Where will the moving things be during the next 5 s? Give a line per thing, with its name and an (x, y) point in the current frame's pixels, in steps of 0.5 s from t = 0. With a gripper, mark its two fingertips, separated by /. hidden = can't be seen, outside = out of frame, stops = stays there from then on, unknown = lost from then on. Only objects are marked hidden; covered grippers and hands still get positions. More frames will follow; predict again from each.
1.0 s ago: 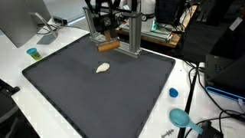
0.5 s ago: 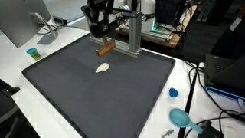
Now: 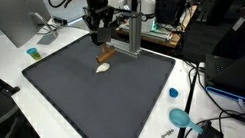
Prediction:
wooden roller with handle: (105, 53) (104, 60) (104, 64) (103, 64) (102, 63) (99, 60) (99, 60) (102, 63) (105, 65) (114, 70) (127, 54)
gripper: (98, 36)/(105, 32) (98, 46)/(105, 42) (102, 51)/(108, 47) (102, 52)/(109, 49) (99, 52)/(106, 49) (97, 53)/(104, 49) (94, 51)/(101, 48) (99, 53)/(106, 49) (102, 55)/(109, 51) (112, 60)/(118, 55) (127, 41)/(133, 35)

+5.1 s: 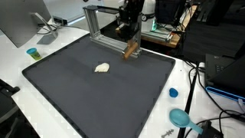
wooden roller with handle: (130, 47) (131, 45) (132, 34) (128, 21) (119, 21) (110, 23) (112, 25) (115, 26) (117, 26) (120, 27) (121, 27)
gripper: (128, 29)/(134, 24) (128, 24)/(134, 20) (124, 8)/(133, 4) outside outside outside outside/(114, 1) (109, 1)/(115, 3) (112, 1)/(119, 2) (115, 2)/(125, 3) outside

